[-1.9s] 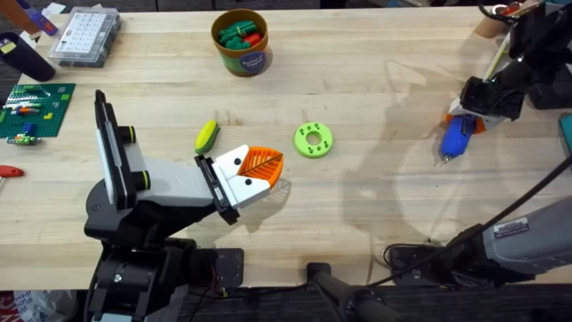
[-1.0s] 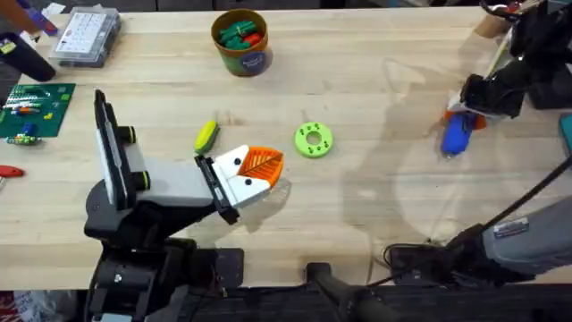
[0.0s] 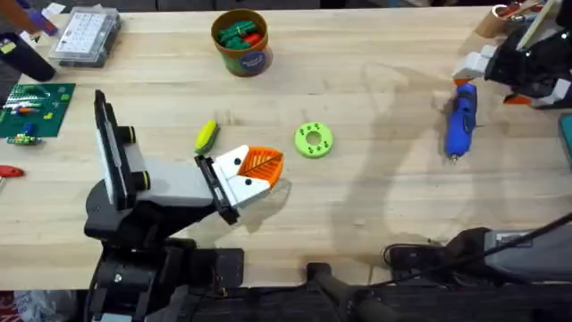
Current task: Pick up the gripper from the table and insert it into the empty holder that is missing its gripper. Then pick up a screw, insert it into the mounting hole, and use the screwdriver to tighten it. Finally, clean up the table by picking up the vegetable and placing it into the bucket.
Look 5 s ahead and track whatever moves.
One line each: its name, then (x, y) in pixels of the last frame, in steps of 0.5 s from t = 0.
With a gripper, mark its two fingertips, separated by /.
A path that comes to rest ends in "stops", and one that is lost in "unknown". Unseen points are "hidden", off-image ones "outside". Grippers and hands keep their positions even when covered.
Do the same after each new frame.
blue electric screwdriver: (461, 122) (461, 122) (461, 122) (461, 122) (453, 121) (450, 115) (470, 40) (404, 4) (341, 3) (290, 3) (278, 8)
right gripper: (456, 82)/(505, 102) (445, 94)/(487, 114) (440, 98)/(478, 118) (446, 102)/(478, 115) (442, 105)/(466, 109) (448, 89)/(470, 98) outside outside outside outside outside

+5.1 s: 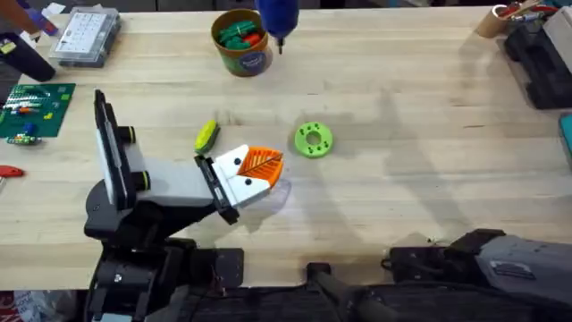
blue electric screwdriver: (278, 9) (271, 13) (264, 21) (258, 35) (227, 51) (210, 64) (201, 70) (199, 71) stops
right gripper: outside outside outside outside (193, 0)/(188, 11) (182, 7)/(171, 26) (176, 22)/(165, 44) (177, 30)/(167, 53) (177, 39)/(168, 62) stops

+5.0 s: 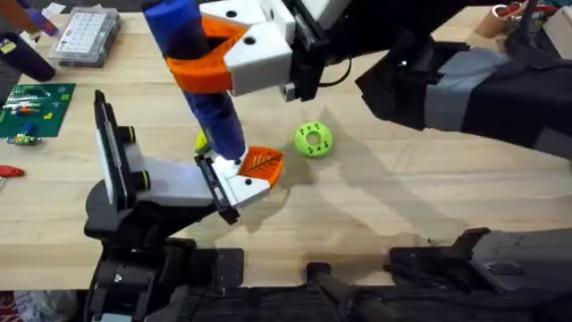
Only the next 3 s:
blue electric screwdriver: (197, 75) (195, 73) (186, 31) (271, 51) (349, 73) (380, 97) (385, 101)
right gripper: (176, 41)/(167, 63) (175, 39)/(166, 63) outside (265, 16)/(249, 30) (333, 45)/(315, 69) (357, 83)/(348, 103) (358, 88)/(349, 108)

